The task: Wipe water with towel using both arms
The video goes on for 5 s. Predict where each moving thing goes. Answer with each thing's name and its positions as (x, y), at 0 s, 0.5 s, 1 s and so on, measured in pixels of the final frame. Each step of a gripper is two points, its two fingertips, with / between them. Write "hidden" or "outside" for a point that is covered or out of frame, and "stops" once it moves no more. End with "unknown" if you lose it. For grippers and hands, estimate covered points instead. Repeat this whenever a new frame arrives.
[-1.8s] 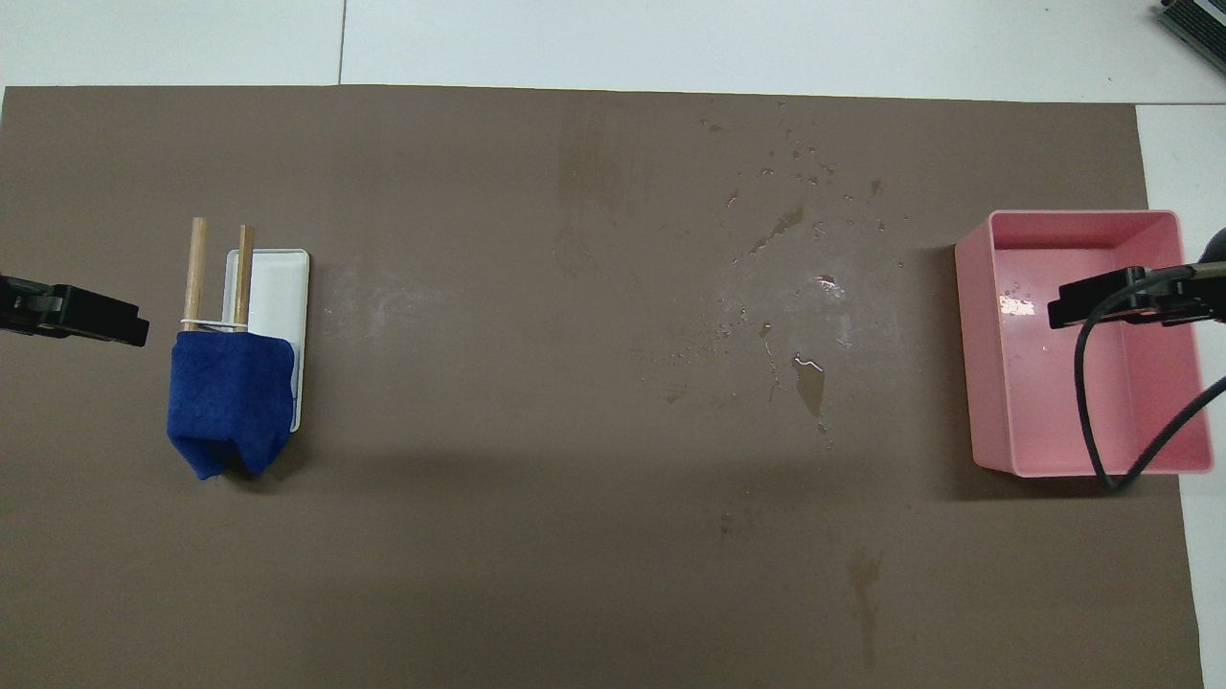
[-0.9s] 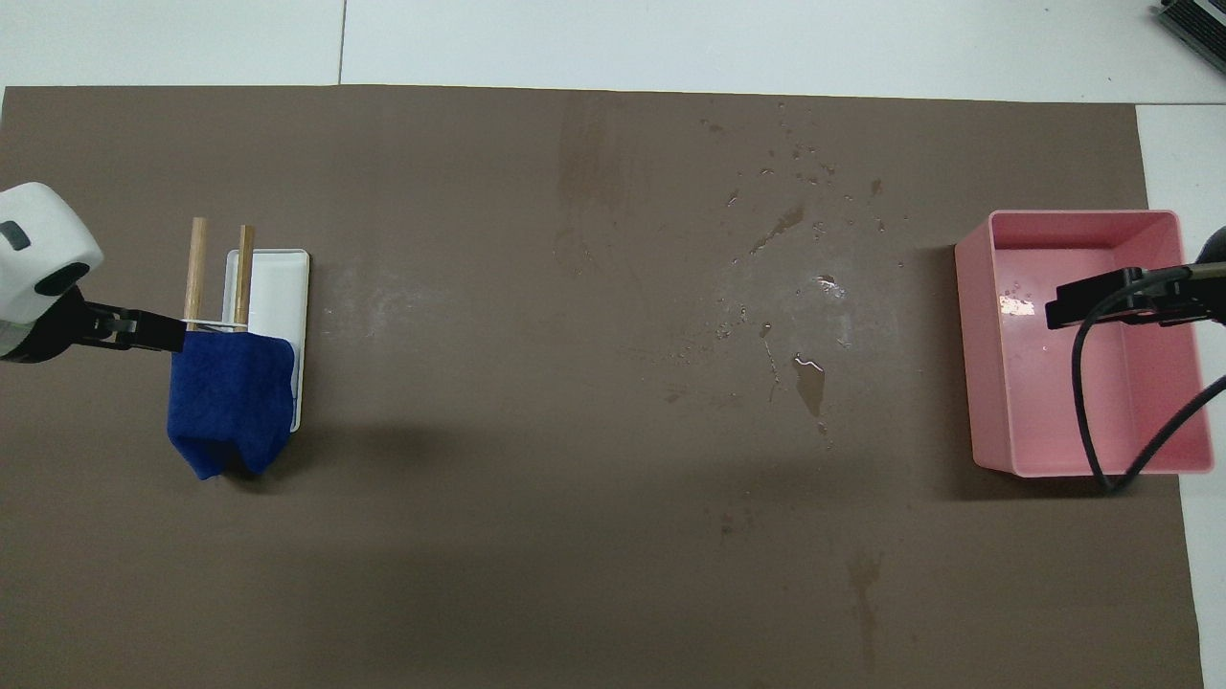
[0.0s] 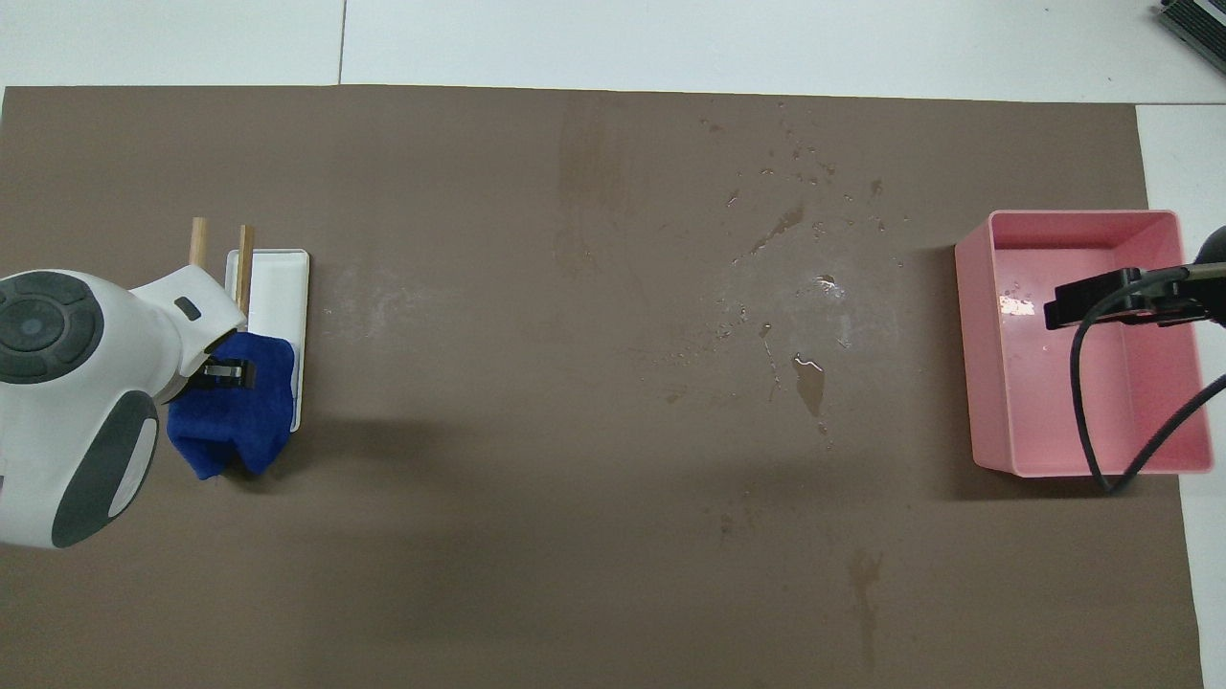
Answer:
blue towel: (230, 400) (230, 402) (232, 402) (234, 401) (234, 400) (234, 400) (234, 400) (233, 399) (264, 378) (350, 322) (472, 293)
robot's left gripper: (227, 374)/(148, 369) (227, 383)/(161, 378) (194, 380)/(173, 379) (194, 379)/(173, 378) (195, 378)/(173, 377) (202, 366)/(165, 363) (186, 363)/(184, 363) (171, 361)/(170, 361) (196, 350)/(195, 351) (281, 273)/(280, 274) (471, 236)/(471, 239)
robot's right gripper: (1159, 314)/(1053, 317) (1159, 314)/(1053, 317) (1158, 314)/(1052, 317) (1158, 314)/(1052, 317) (1158, 314)/(1052, 317) (1158, 314)/(1052, 317) (1158, 314)/(1052, 317) (1158, 314)/(1052, 317) (1156, 314)/(1051, 317) (1049, 338)/(960, 306) (839, 318)/(800, 236)

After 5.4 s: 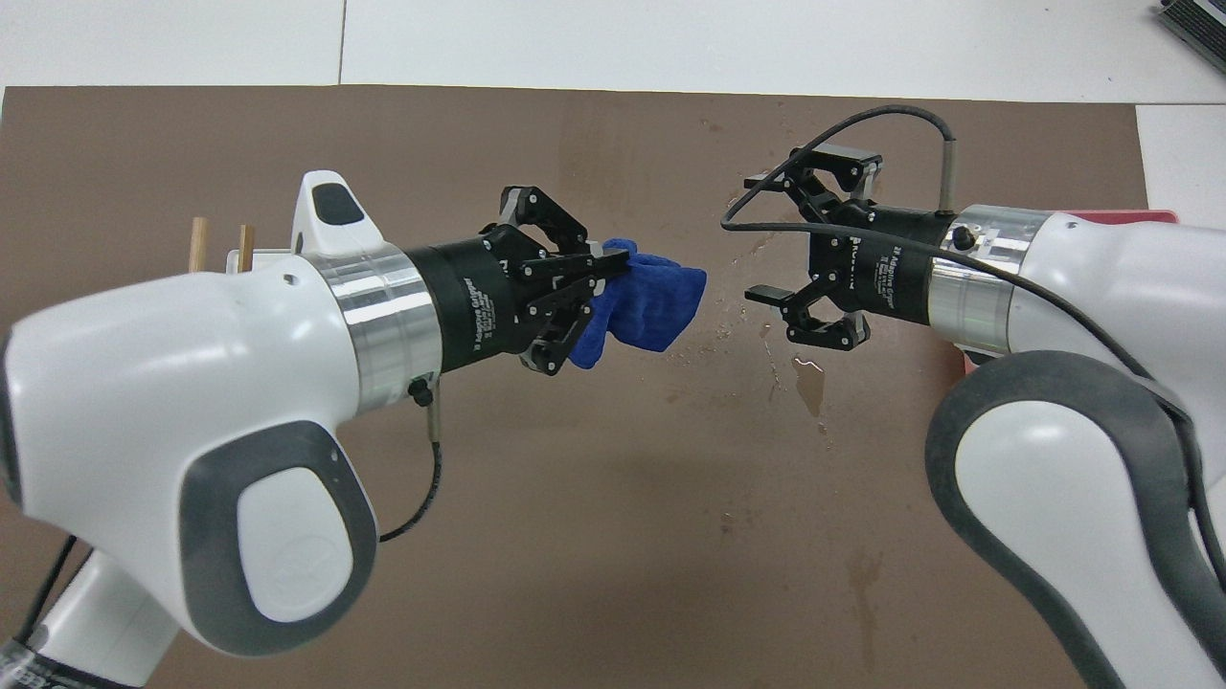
blue towel: (636, 300) (686, 319) (701, 306) (697, 314) (730, 334) (817, 340) (813, 343) (816, 390) (835, 458) (960, 457) (1114, 341)
robot's left gripper: (619, 254)/(619, 256) (679, 260)/(680, 262) (706, 271)/(706, 273) (699, 272)/(699, 274) (692, 261)/(699, 293) (573, 226)/(555, 322) (415, 258)/(341, 302) (275, 317)/(178, 312) (207, 322)/(106, 314) (215, 322)/(115, 313) (193, 330)/(89, 321)
robot's right gripper: (752, 287)/(751, 188) (696, 312)/(697, 212) (669, 351)/(663, 258) (665, 337)/(657, 300) (733, 365)/(721, 354) (825, 337)/(809, 337) (816, 345)/(803, 348) (833, 398)/(819, 400) (834, 481)/(820, 480) (1001, 460)/(982, 463) (1149, 345)/(1132, 354)

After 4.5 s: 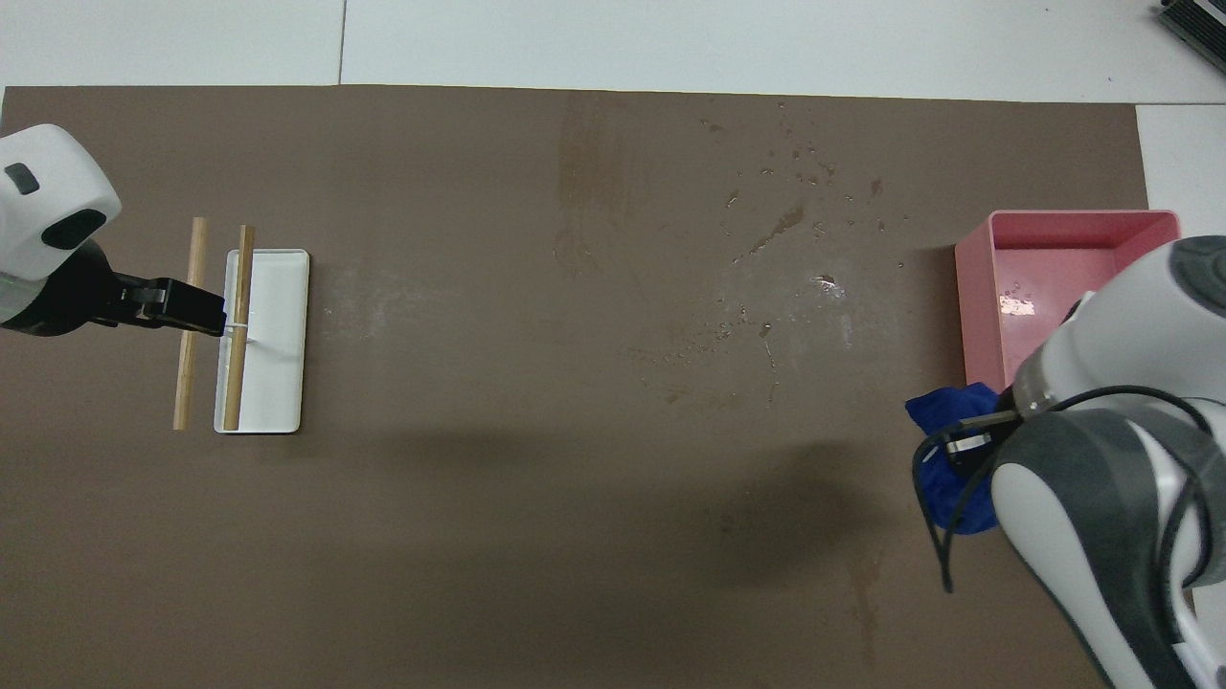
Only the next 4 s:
blue towel: (967, 455) (1115, 339) (1044, 362) stops
robot's left gripper: (215, 322)/(116, 313) (193, 330)/(89, 321) stops
robot's right gripper: (1011, 456)/(992, 459) (1150, 343)/(1133, 352) (1184, 319)/(1115, 360) outside/(1123, 396) (1193, 362)/(1081, 381) (1127, 332)/(1018, 349) (1100, 330)/(994, 346) (1160, 330)/(1053, 336) (1163, 330)/(1055, 336)

